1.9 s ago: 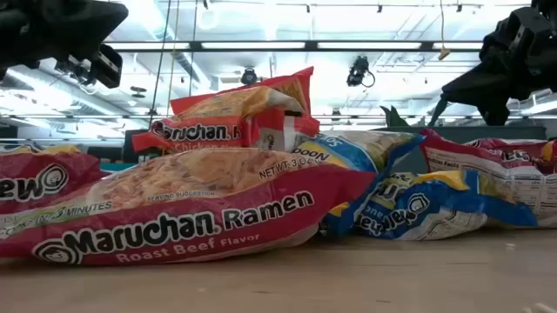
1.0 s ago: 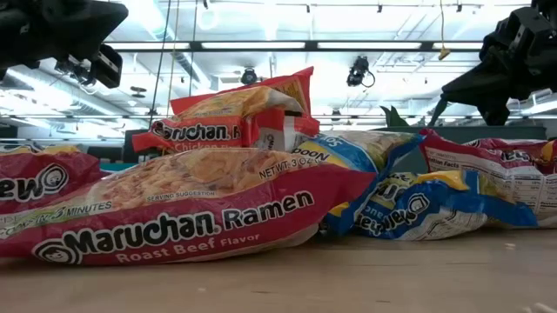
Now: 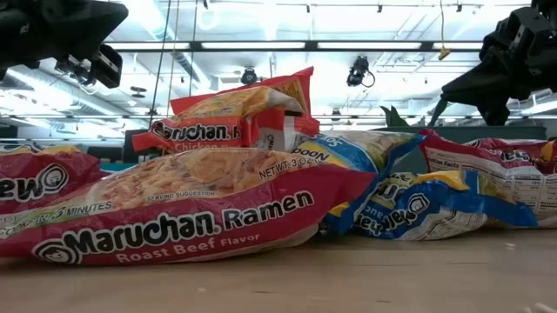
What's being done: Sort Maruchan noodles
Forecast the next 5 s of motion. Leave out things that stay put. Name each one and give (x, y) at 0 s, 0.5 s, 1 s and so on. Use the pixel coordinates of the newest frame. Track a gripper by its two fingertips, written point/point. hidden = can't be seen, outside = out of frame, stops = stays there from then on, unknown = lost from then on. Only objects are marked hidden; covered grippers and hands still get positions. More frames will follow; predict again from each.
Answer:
orange ramen packet: (251, 120) (251, 120) (251, 120) (251, 120) (251, 120) (251, 120) (252, 120) (253, 121) (268, 110) (285, 87) (270, 91)
robot's right gripper: (442, 92)/(441, 99) (442, 92)/(441, 99) (435, 84)/(435, 90) (440, 48)/(437, 56) (440, 95)/(436, 101) (369, 64)/(355, 75) (309, 65)/(296, 62) (282, 80)/(279, 73) (290, 72)/(290, 71) (296, 26)/(296, 26) (277, 61)/(277, 61)

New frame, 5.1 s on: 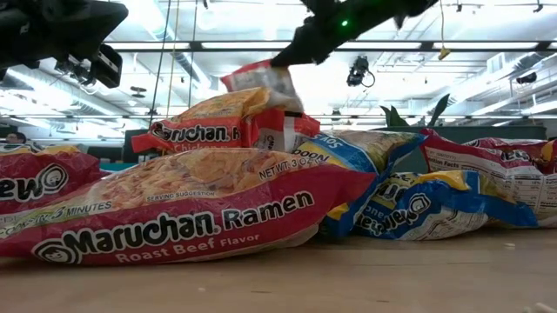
orange chicken ramen packet: (229, 128) (229, 128) (229, 128) (229, 128) (229, 128) (229, 128) (229, 128) (229, 129) (232, 127) (236, 124) (241, 128)
robot's right gripper: (270, 63)/(270, 63) (254, 98)/(254, 98) (259, 117)/(259, 116) (259, 114)/(259, 114) (265, 148)/(265, 148) (272, 132)/(271, 133) (269, 72)/(257, 81) (303, 59)/(280, 70) (276, 117)/(261, 112) (279, 127)/(278, 127) (256, 74)/(255, 73)

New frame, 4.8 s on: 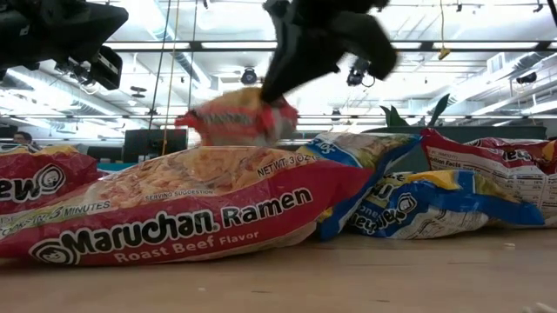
orange chicken ramen packet: (239, 122) (243, 138) (247, 155) hidden hidden hidden hidden hidden hidden hidden hidden
dark red ramen packet: (498, 180) (498, 180) (498, 180) (498, 180) (498, 180) (498, 180) (498, 180) (493, 182) (433, 135) (387, 84) (413, 72)
dark red ramen packet: hidden hidden hidden hidden hidden hidden hidden hidden (517, 181) (511, 188) (510, 190)
robot's right gripper: (263, 96)/(262, 95) (259, 78)/(259, 77) (261, 130)/(261, 130) (263, 118)/(263, 115) (314, 78)/(298, 88) (393, 89)/(369, 97) (451, 121)/(412, 128) (431, 145)/(417, 146) (387, 85)/(387, 85) (364, 24)/(364, 24) (400, 13)/(400, 13)

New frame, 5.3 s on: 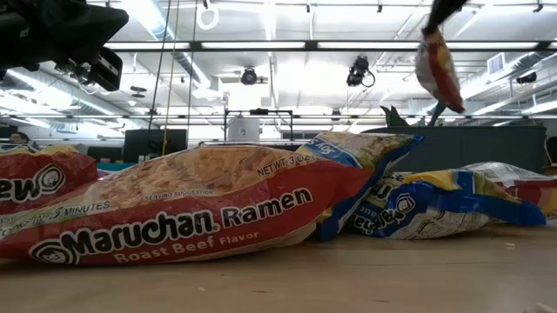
dark red ramen packet: (440, 71) (477, 130) hidden hidden hidden hidden hidden hidden hidden hidden hidden
dark red ramen packet: (510, 190) (510, 190) (510, 190) (510, 190) (510, 190) (510, 190) (509, 190) (507, 187) (497, 153) (470, 103) (433, 90)
robot's right gripper: (431, 35)/(431, 35) (468, 104)/(468, 104) (445, 143)/(441, 142) (422, 92)/(414, 95) (502, 110)/(475, 114) outside/(517, 132) outside outside (523, 115)/(522, 115) (455, 22)/(455, 21) (433, 29)/(433, 29)

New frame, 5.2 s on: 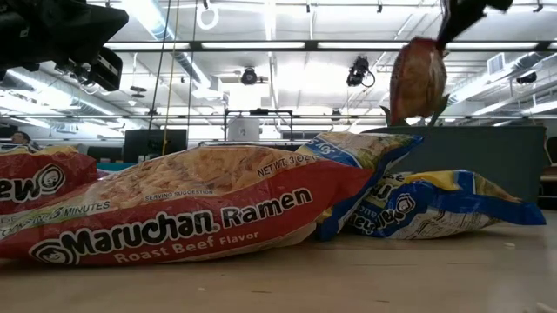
robot's left gripper: (125, 17)/(124, 15) (125, 17)/(124, 15) (125, 17)/(124, 15) (125, 17)/(124, 15) (125, 17)/(124, 15) (125, 17)/(124, 15) (125, 17)/(124, 15) outside outside (155, 2)/outside (213, 44)/(208, 23)
robot's right gripper: (440, 50)/(440, 50) (476, 99)/(476, 99) (462, 122)/(461, 122) (411, 140)/(403, 136) (375, 91)/(370, 84) (382, 67)/(376, 77) (368, 19)/(355, 34) (389, 22)/(374, 38) (434, 38)/(414, 61) (436, 122)/(411, 129) (439, 107)/(418, 118)

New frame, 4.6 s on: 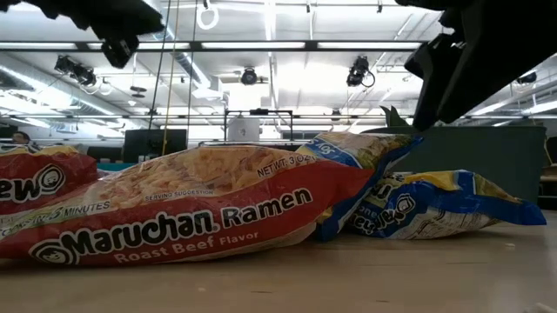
blue soy sauce ramen packet: (338, 178) (338, 178) (338, 178) (335, 175) (290, 131) (248, 107) (211, 110) (161, 137) (165, 142) (143, 163) hidden
robot's left gripper: (164, 25)/(161, 15) (238, 62)/(234, 43) (299, 147)/(298, 124) (306, 175)/(305, 161) (283, 109)/(283, 108) (243, 52)/(244, 51) (211, 87)/(212, 86) (165, 114)/(166, 114) (172, 129)/(173, 128) (156, 153)/(157, 152) (134, 151)/(140, 149)
robot's right gripper: (441, 121)/(419, 129) (436, 106)/(415, 116) (442, 120)/(421, 120) (444, 116)/(423, 115) (446, 118)/(426, 117) (440, 117)/(422, 115) (436, 115)/(419, 113) stops

